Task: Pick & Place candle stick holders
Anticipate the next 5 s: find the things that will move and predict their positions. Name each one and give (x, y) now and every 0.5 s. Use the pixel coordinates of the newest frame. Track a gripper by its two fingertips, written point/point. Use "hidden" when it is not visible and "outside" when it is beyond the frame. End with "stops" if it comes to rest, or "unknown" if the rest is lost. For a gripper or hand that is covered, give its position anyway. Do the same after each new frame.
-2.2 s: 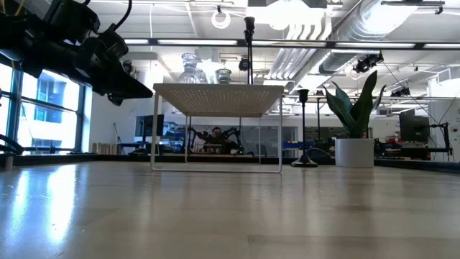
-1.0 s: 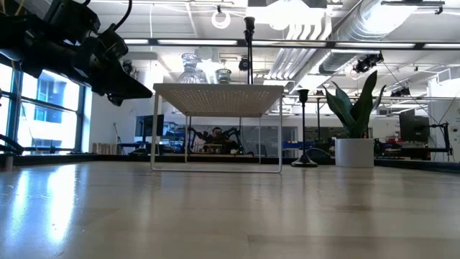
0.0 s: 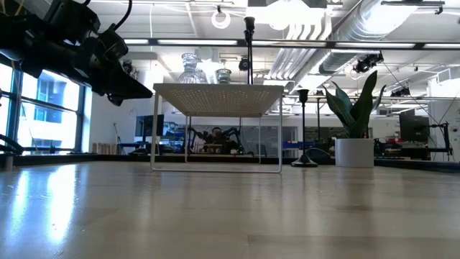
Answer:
green ribbed glass candle holder: hidden (336, 76) (228, 36) (225, 54) (223, 72) (224, 74) (229, 75) (228, 75) (223, 75) stops
robot's right gripper: outside (320, 35)/(322, 50) (224, 10)/(230, 19) (218, 43)/(224, 47) (218, 54)/(224, 57) (217, 58)/(223, 61) (212, 44)/(219, 47) (236, 67)/(239, 68) (234, 83)/(234, 83) (286, 72)/(286, 72) (313, 105)/(313, 105)

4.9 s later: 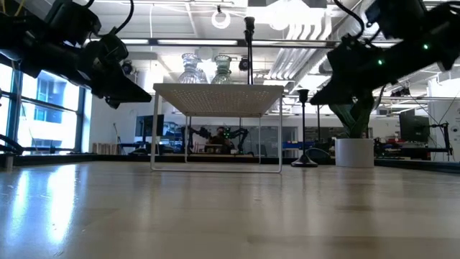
black metal candlestick holder: (304, 129) (304, 129) (304, 129) (303, 129) (300, 107) (305, 64) (270, 45) (258, 52) stops
robot's right gripper: (309, 102)/(310, 103) (309, 105)/(314, 108) (299, 111)/(310, 116) (290, 117)/(294, 118) (290, 89)/(290, 89) (293, 35)/(293, 36) (256, 18)/(256, 18) (243, 40)/(243, 40) (242, 40)/(243, 40) (241, 39)/(242, 40) (239, 37)/(244, 41)

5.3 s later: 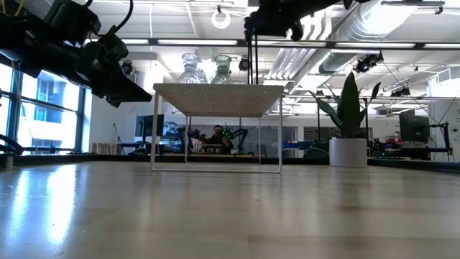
robot's left gripper: (149, 99)/(149, 99) (149, 99)/(149, 99) (151, 98)/(150, 97) (151, 98)/(151, 97) (151, 98)/(151, 97) (153, 90)/(153, 89) (143, 82)/(142, 81) (130, 83)/(130, 82) (126, 80)/(125, 79) stops
robot's right gripper: (244, 26)/(252, 32) (267, 47)/(271, 50) (279, 92)/(280, 92) (273, 101)/(273, 101) (283, 90)/(283, 90) (333, 76)/(333, 76) (363, 58)/(363, 58) (354, 61)/(354, 61) (350, 76)/(350, 76) stops

